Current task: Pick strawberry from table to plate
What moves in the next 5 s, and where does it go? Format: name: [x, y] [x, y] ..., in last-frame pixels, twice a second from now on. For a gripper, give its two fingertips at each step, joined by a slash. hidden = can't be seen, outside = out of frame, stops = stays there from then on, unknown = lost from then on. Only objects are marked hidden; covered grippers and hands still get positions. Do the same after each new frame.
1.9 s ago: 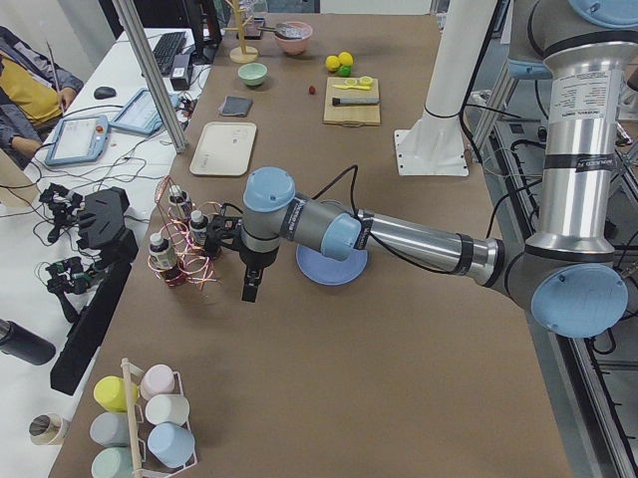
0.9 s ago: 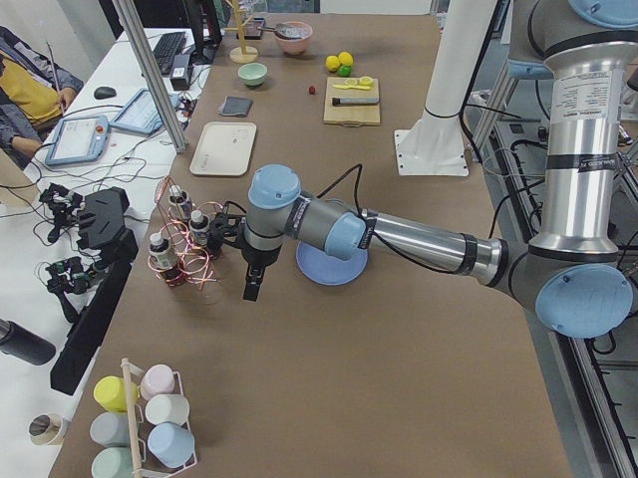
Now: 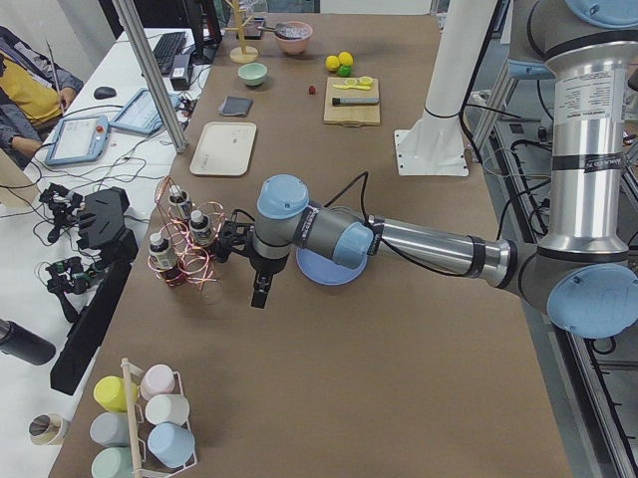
blue plate: [332, 260] [332, 260] [332, 260] [332, 259] [333, 257] [332, 255] [328, 245] [324, 223] [321, 190] [318, 157] [318, 152]
left gripper: [257, 307]/[258, 301] [264, 307]/[265, 301] [275, 305]/[276, 299] [291, 301]/[291, 295] [306, 297]/[307, 290] [320, 292]/[320, 285] [318, 283]/[318, 276] [318, 257]/[318, 251] [320, 217]/[320, 212] [322, 177]/[322, 173] [324, 172]/[324, 167]
right gripper: outside outside outside outside outside [313, 19]/[313, 16] [302, 27]/[302, 24] [300, 42]/[300, 39] [305, 64]/[305, 61] [310, 86]/[310, 82] [309, 90]/[309, 86]

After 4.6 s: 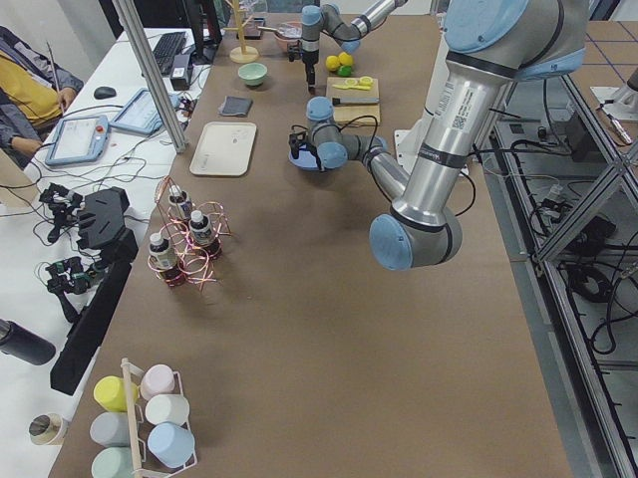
red strawberry: [312, 90] hidden hidden hidden hidden hidden hidden hidden [322, 152] stops
left gripper: [322, 170]/[322, 166] [324, 172]/[324, 168] [327, 174]/[327, 169] [301, 189]/[301, 185] [282, 208]/[282, 204] [272, 228]/[273, 223] [263, 248]/[264, 243] [251, 268]/[252, 262] [240, 287]/[241, 281] [239, 306]/[240, 299] [239, 320]/[240, 313]
right gripper: [311, 90]/[311, 86] [308, 90]/[308, 87] [305, 91]/[305, 87] [306, 105]/[306, 102] [309, 121]/[309, 118] [315, 137]/[315, 133] [321, 152]/[321, 148] [306, 112]/[306, 108] [289, 60]/[289, 56] outside outside

